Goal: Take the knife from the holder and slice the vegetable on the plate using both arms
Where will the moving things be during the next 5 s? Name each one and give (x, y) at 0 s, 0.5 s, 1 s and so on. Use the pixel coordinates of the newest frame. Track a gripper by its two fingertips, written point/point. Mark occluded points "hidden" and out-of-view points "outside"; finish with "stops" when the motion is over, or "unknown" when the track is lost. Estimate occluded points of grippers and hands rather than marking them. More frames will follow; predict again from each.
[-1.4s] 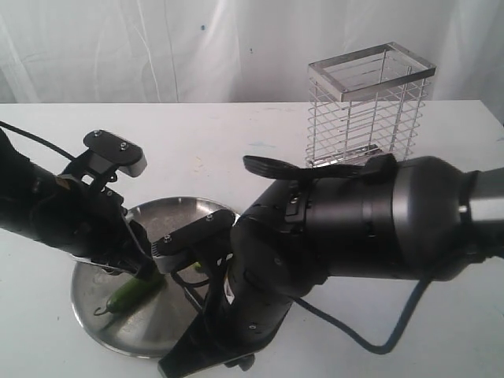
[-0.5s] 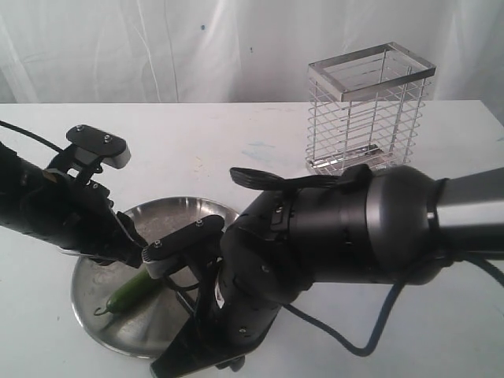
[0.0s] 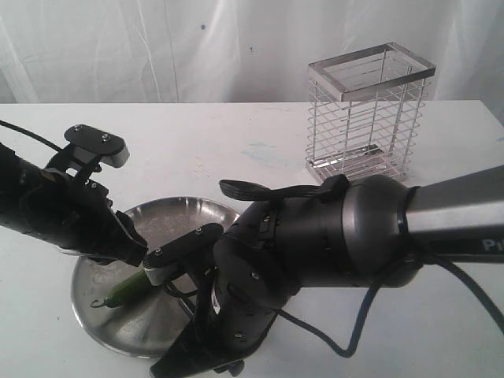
black knife: (191, 307) (191, 307) (190, 307) (189, 309) (187, 313) stops
green cucumber: (134, 289) (136, 294) (139, 298) (140, 300) (141, 301) (141, 302) stops
robot's left gripper: (123, 241)/(150, 251) (120, 263)/(146, 274) (121, 266)/(147, 276) (121, 266)/(147, 276) (127, 263)/(153, 269) (146, 239)/(149, 240) (148, 226)/(150, 226) (154, 227)/(157, 228) (160, 258)/(162, 258) (158, 240)/(160, 241) (158, 268)/(161, 268)
robot's right gripper: (209, 361)/(223, 349) (201, 353)/(215, 343) (206, 359)/(221, 349) (203, 371)/(219, 362) outside/(208, 373) stops

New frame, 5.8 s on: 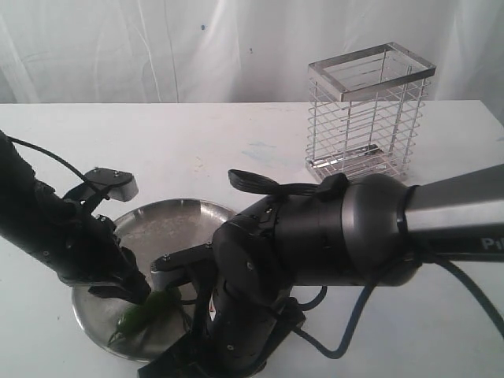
black knife: (192, 328) (192, 328) (205, 332) (211, 333) (209, 332) (209, 332) (209, 332) (209, 332) (209, 332) (205, 326) (188, 303)
green cucumber: (146, 311) (144, 314) (145, 314) (145, 310) (145, 306) (144, 306) (144, 306) (144, 306) (143, 307) (141, 307) (135, 307)
round steel plate: (169, 280) (169, 283) (171, 281) (172, 279) (172, 277) (172, 277) (172, 277) (172, 277) (176, 278) stops
robot's left gripper: (131, 289)/(152, 296) (138, 307)/(160, 312) (141, 303)/(163, 307) (145, 300)/(167, 302) (145, 270)/(172, 273) (168, 263)/(188, 264) (184, 276)/(186, 276) (186, 282)/(188, 282) (193, 305)/(195, 305) (162, 266)/(165, 266) (159, 263)/(171, 267)

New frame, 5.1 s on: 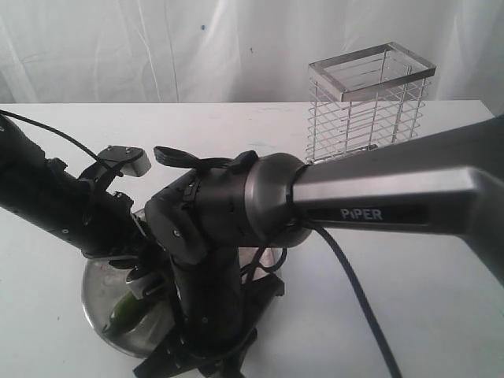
black knife: (184, 298) (183, 296) (181, 289) (179, 281) (177, 273) (197, 289) (205, 240) (200, 242) (191, 258) (180, 268) (173, 270)
thin cucumber slice: hidden hidden hidden hidden hidden (190, 275) hidden hidden hidden (155, 269) (154, 269)
robot's left gripper: (159, 263)/(172, 266) (159, 265)/(172, 268) (168, 279)/(180, 280) (164, 267)/(177, 271) (144, 230)/(158, 234) (95, 216)/(98, 217) (19, 245)/(21, 247) (1, 286)/(4, 287) (11, 313)/(13, 314) (11, 313)/(13, 314) outside
robot's right gripper: outside/(228, 374) outside/(228, 367) outside/(229, 369) outside/(240, 373) (205, 347)/(220, 337) (216, 358)/(232, 349) (205, 306)/(221, 301) (191, 306)/(206, 304) (190, 308)/(207, 305) (167, 256)/(197, 250) (143, 282)/(182, 266)

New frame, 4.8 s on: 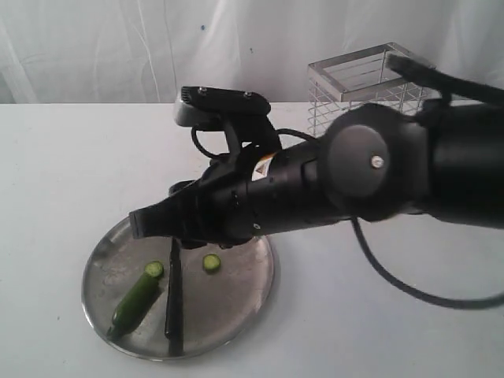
robot's right gripper: (156, 226)/(191, 219) (129, 304)/(148, 294) (122, 249)/(122, 249) (181, 249)/(181, 249) (437, 250)/(437, 250) (475, 295)/(475, 295) (494, 283)/(494, 283) (501, 290)/(501, 290) stops

